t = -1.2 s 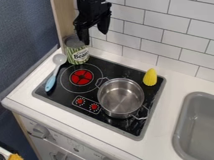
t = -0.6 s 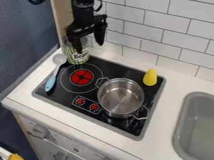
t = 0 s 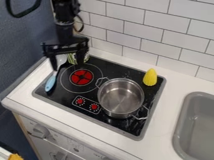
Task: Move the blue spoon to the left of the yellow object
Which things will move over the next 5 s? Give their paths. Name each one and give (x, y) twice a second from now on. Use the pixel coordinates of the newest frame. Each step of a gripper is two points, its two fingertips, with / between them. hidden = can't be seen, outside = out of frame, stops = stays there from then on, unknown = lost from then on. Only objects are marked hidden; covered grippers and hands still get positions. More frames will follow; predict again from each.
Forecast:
blue-handled spoon: (56, 71) (56, 71) (56, 71) (55, 72) (53, 73) (59, 69) (71, 61) (97, 54) (112, 59) (112, 68) (110, 69)
black robot gripper: (56, 70)/(81, 66) (44, 79)/(69, 78) (41, 83)/(66, 81) (43, 86)/(63, 84) (47, 89)/(61, 87) (59, 84)/(69, 80) (75, 74)/(84, 67) (108, 66)/(116, 60) (124, 68)/(129, 62) (122, 76)/(126, 70) (119, 78)/(126, 69)

